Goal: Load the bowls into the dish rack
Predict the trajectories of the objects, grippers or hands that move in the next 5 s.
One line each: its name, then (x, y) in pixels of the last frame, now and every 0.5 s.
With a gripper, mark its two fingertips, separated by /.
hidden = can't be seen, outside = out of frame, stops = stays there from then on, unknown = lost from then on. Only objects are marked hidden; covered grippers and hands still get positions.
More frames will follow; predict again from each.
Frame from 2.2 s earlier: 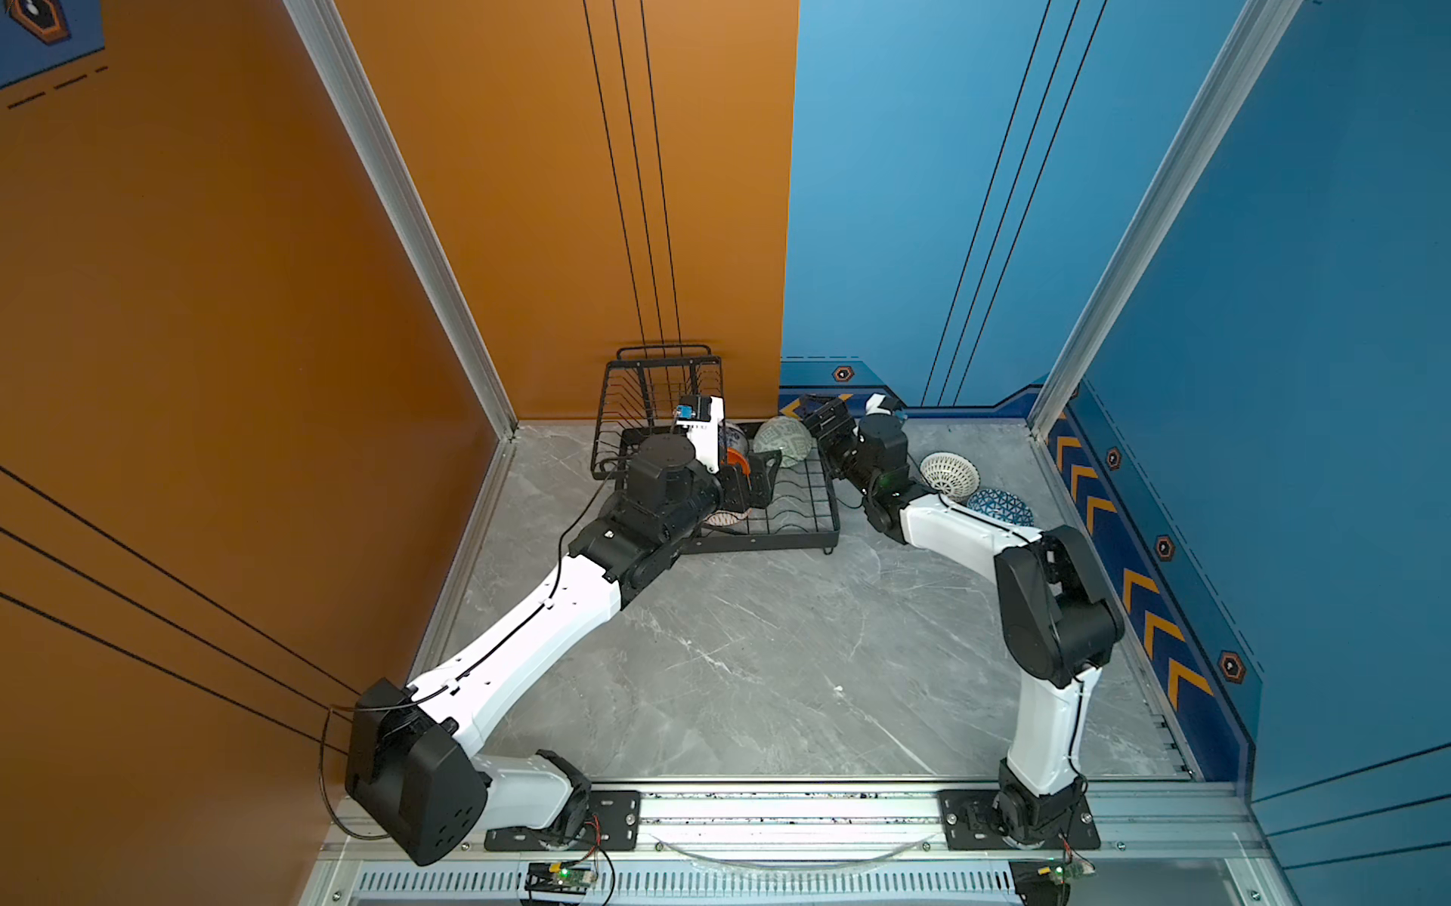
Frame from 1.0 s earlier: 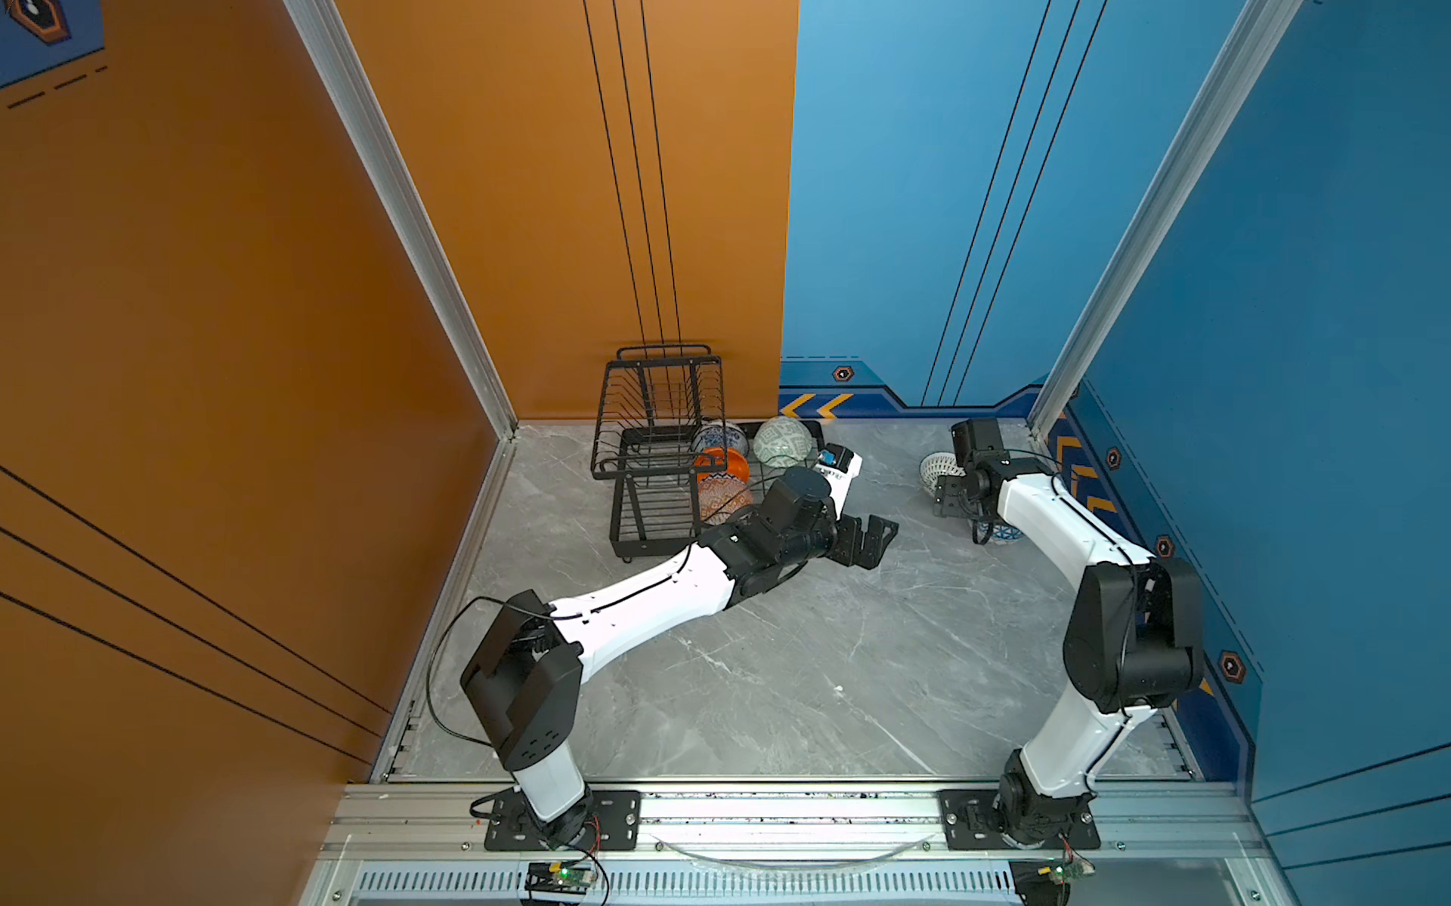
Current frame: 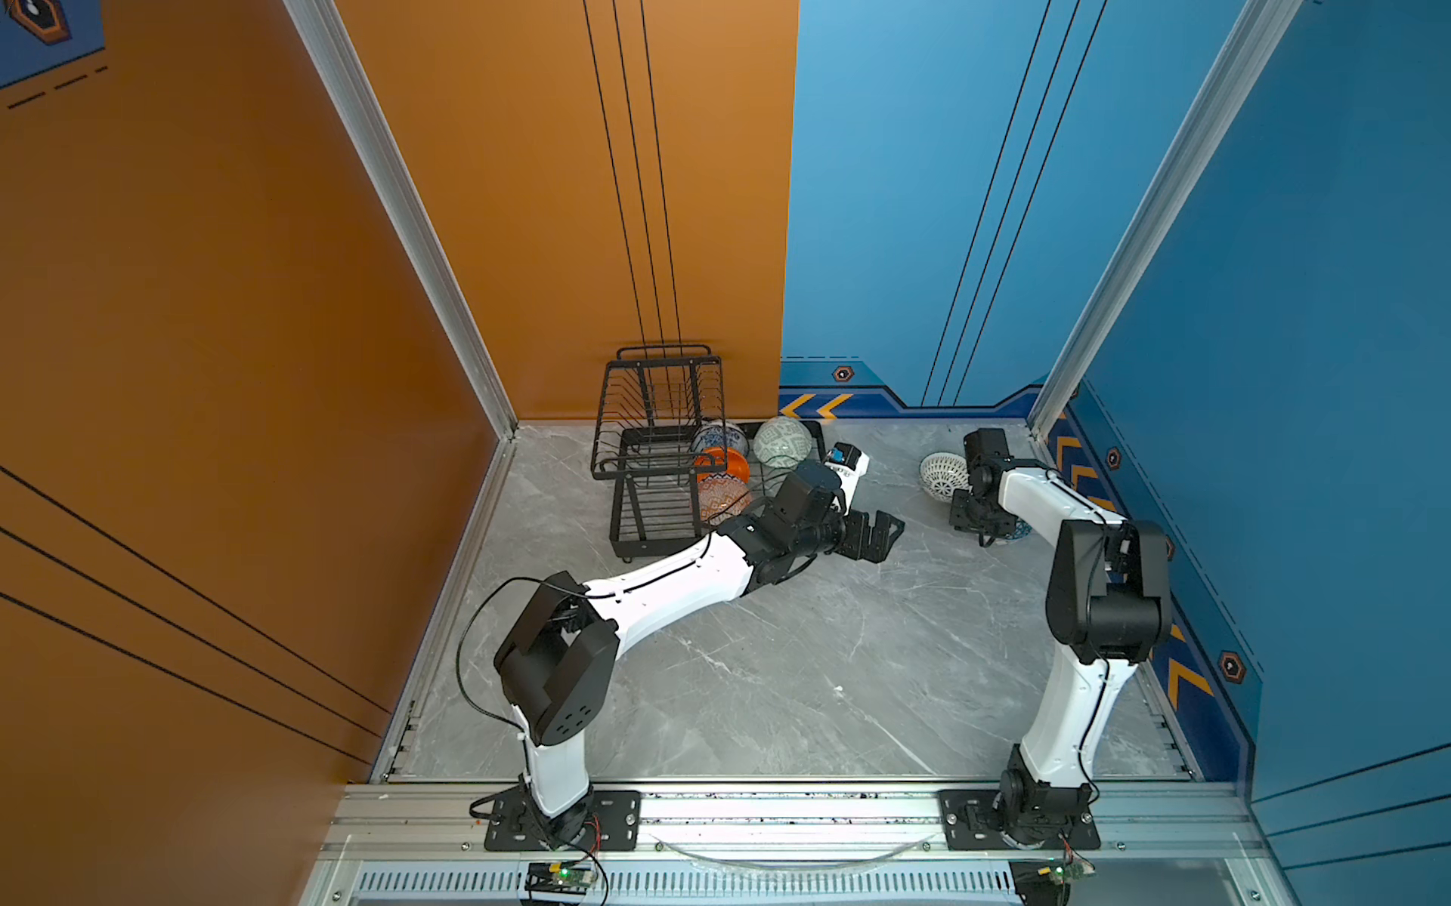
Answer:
blue patterned bowl: (998, 514) (974, 525) (950, 537) (923, 558) (889, 593) (876, 602) stops
robot's left gripper: (851, 510)/(902, 526) (849, 508)/(900, 524) (836, 505)/(889, 522) (787, 522)/(840, 539) (753, 549)/(805, 560) (738, 553)/(791, 560) (739, 555)/(792, 561) (796, 592)/(851, 604) (826, 582)/(868, 580) (825, 591)/(852, 589) (833, 591)/(845, 591)
robot's right gripper: (965, 524)/(986, 528) (966, 525)/(974, 526) (955, 525)/(959, 526) (877, 569)/(881, 568) (848, 604)/(852, 603) (834, 608)/(848, 601) (835, 575)/(886, 561) (880, 554)/(939, 558) (896, 549)/(953, 558) (905, 541)/(961, 552) (906, 542)/(961, 553)

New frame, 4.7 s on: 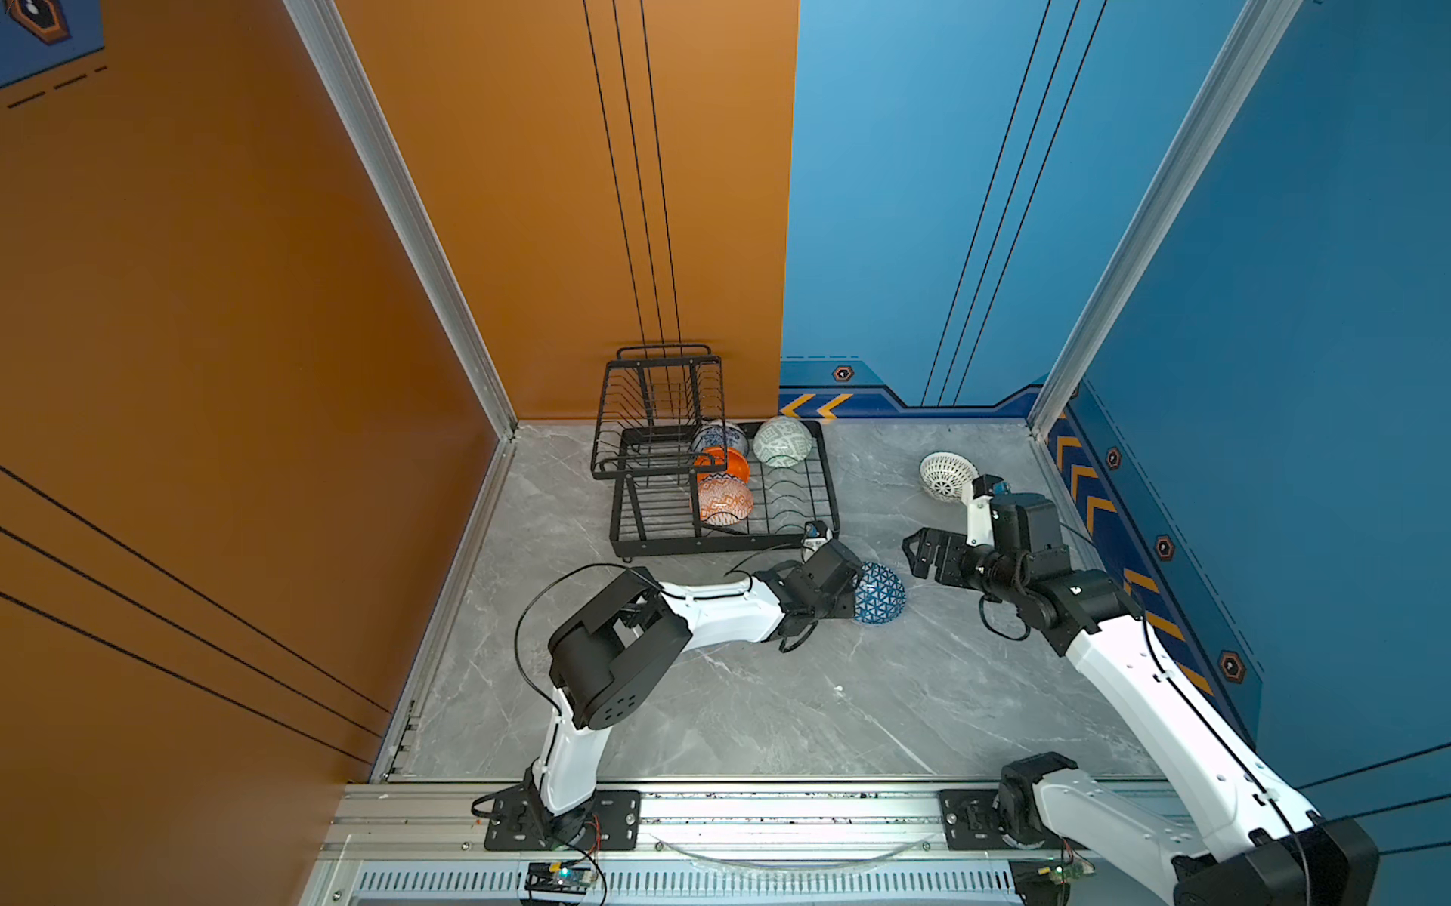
blue patterned bowl: (873, 593) (873, 593) (873, 595) (860, 571) (861, 522) (856, 498) (846, 486) (837, 481) (827, 472) (828, 461) (829, 454)
robot's left gripper: (829, 591)/(849, 590) (834, 592)/(845, 592) (838, 592)/(843, 592) (825, 560)/(830, 560) (827, 518)/(833, 518) (818, 483)/(823, 483) (812, 476)/(817, 476) (804, 475)/(810, 475) (797, 473)/(802, 473) (770, 471)/(823, 473) (733, 480)/(804, 490)
robot's right gripper: (904, 544)/(959, 554) (906, 541)/(962, 552) (909, 538)/(964, 550) (909, 527)/(957, 546) (908, 474)/(928, 508) (870, 468)/(883, 501) (848, 439)/(855, 466) (841, 443)/(846, 462) (825, 447)/(825, 451) (830, 446)/(831, 449) (834, 434)/(834, 436)

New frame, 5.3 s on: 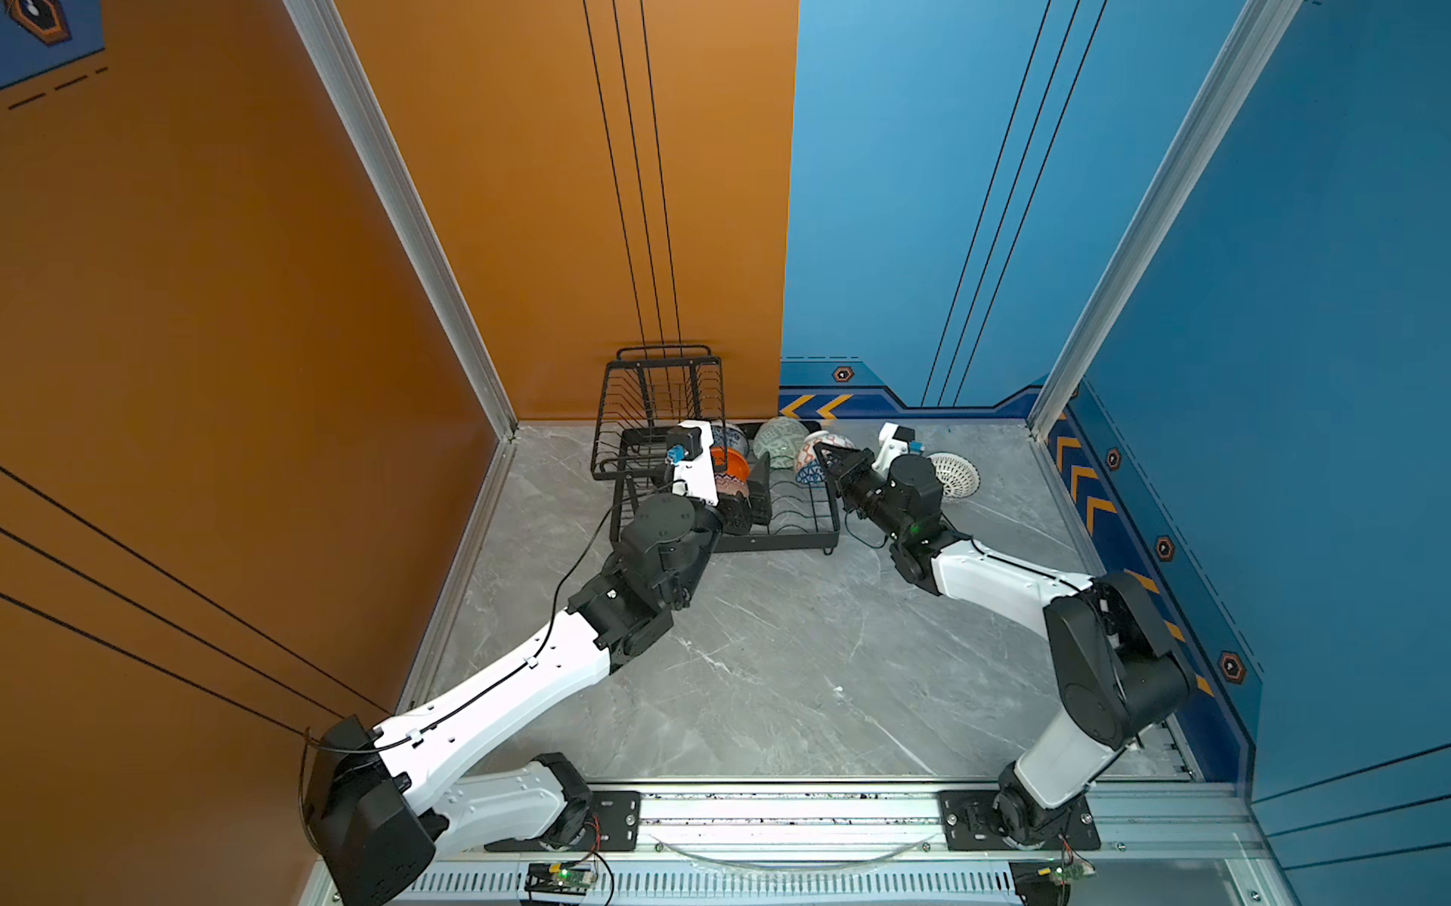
blue patterned bowl: (819, 460) (798, 460) (793, 464) stops
robot's right gripper: (816, 446)/(817, 448) (790, 443)/(790, 445) (781, 448)/(781, 450) (779, 448)/(780, 450) (776, 448)/(777, 450) (773, 453)/(773, 455) (777, 459)/(778, 461) stops

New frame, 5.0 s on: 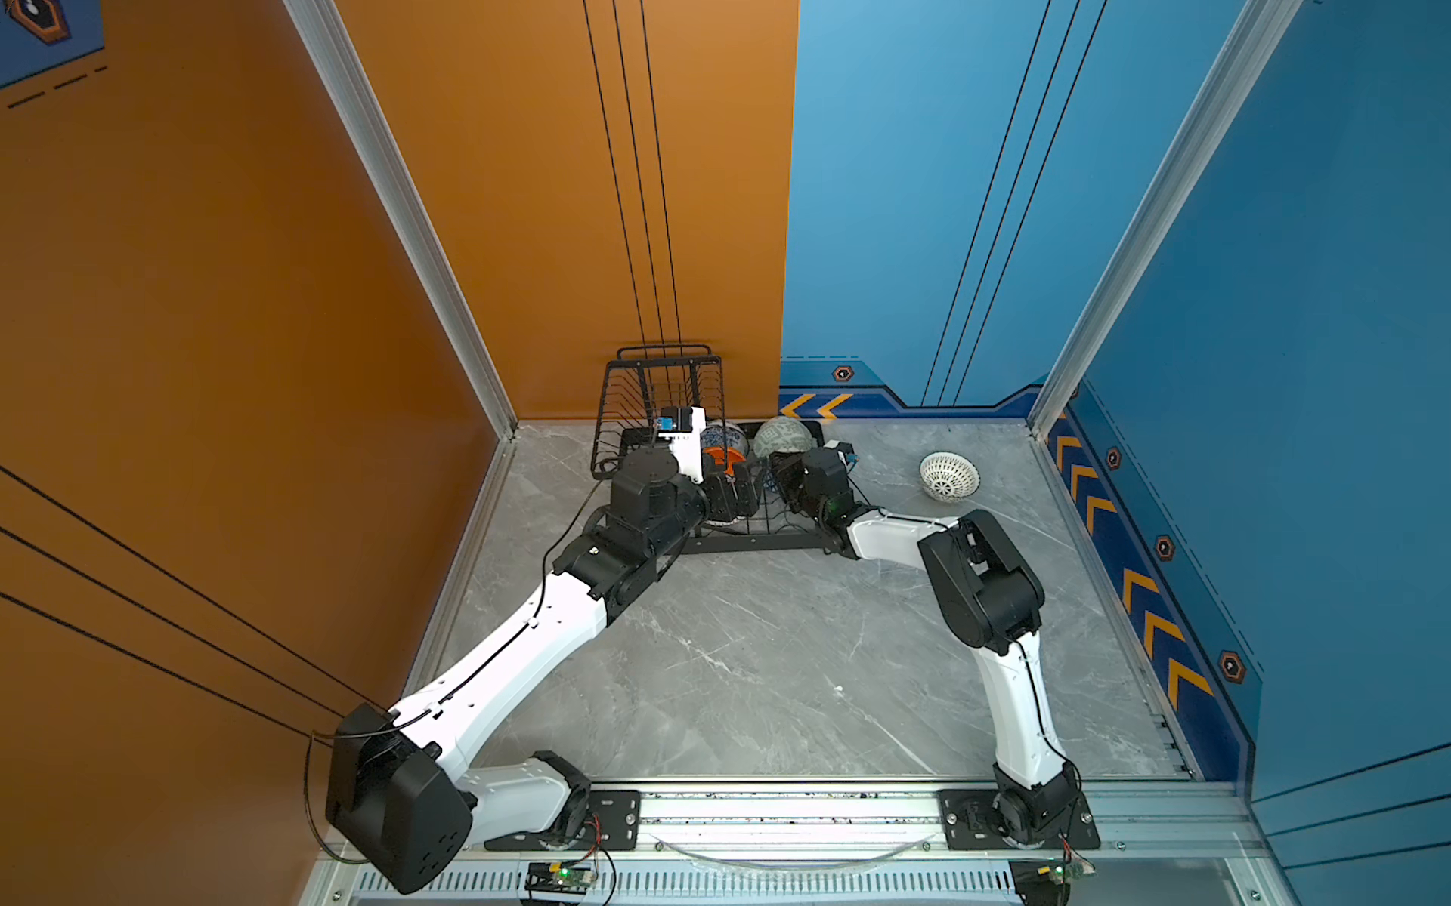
robot's left gripper: (711, 460)/(765, 463) (710, 459)/(764, 461) (715, 462)/(770, 468) (713, 474)/(770, 482) (781, 499)/(838, 516) (808, 494)/(865, 512) stops
robot's right gripper: (772, 454)/(777, 467) (770, 453)/(779, 473) (769, 433)/(784, 465) (801, 411)/(824, 447) (894, 436)/(946, 456) (920, 462)/(977, 470) (902, 469)/(950, 466) (911, 488)/(941, 486) (919, 482)/(934, 480) (924, 484)/(928, 484) (923, 492)/(926, 492)

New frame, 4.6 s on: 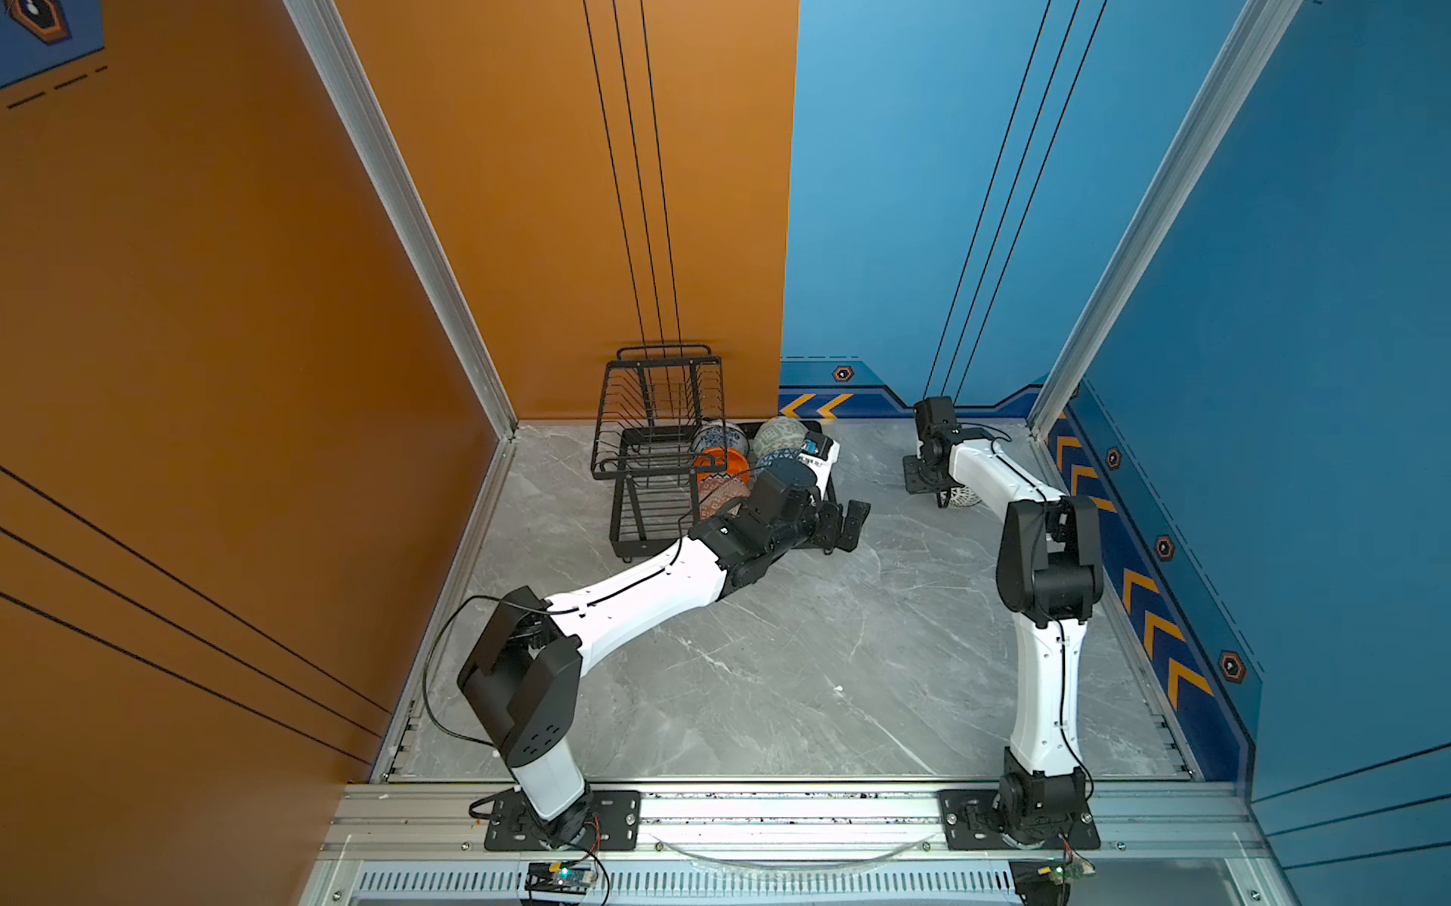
white lattice-patterned bowl: (954, 482) (945, 498) (918, 541) (899, 569) (884, 587) (882, 587) (880, 587) (880, 587) (880, 587) (883, 581) (884, 557)
robot's left gripper: (813, 488)/(868, 508) (806, 490)/(861, 509) (782, 517)/(838, 536) (763, 533)/(819, 550) (760, 535)/(815, 551) (753, 533)/(808, 547) (742, 527)/(798, 540) (731, 530)/(787, 542) stops
robot's right gripper: (926, 482)/(929, 482) (914, 497)/(917, 497) (883, 543)/(886, 542) (856, 581)/(859, 580) (850, 593)/(853, 591) (844, 596)/(857, 589) (832, 585)/(869, 569) (836, 556)/(870, 553) (835, 566)/(861, 565) (844, 574)/(852, 574) (858, 561)/(863, 561)

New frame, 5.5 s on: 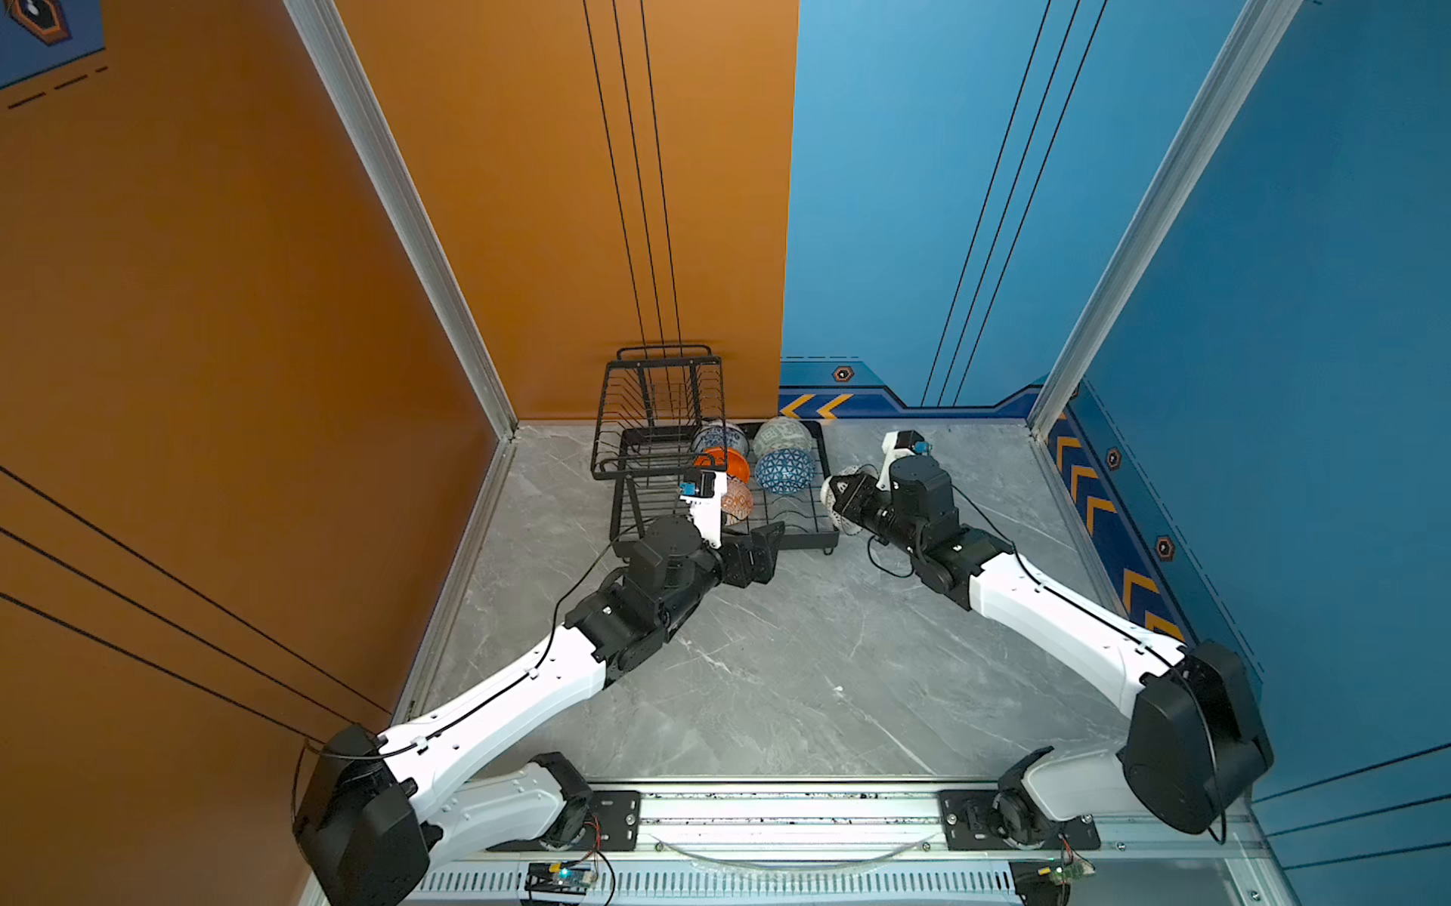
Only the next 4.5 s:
white lattice-patterned bowl: (848, 498) (823, 487) (798, 476) (790, 483) stops
robot's left gripper: (727, 516)/(782, 526) (707, 507)/(762, 513) (698, 504)/(753, 508) (694, 504)/(749, 507) (687, 505)/(741, 505) stops
robot's right gripper: (831, 480)/(834, 482) (796, 454)/(797, 457) (792, 457)/(793, 460) (777, 473)/(778, 475) stops

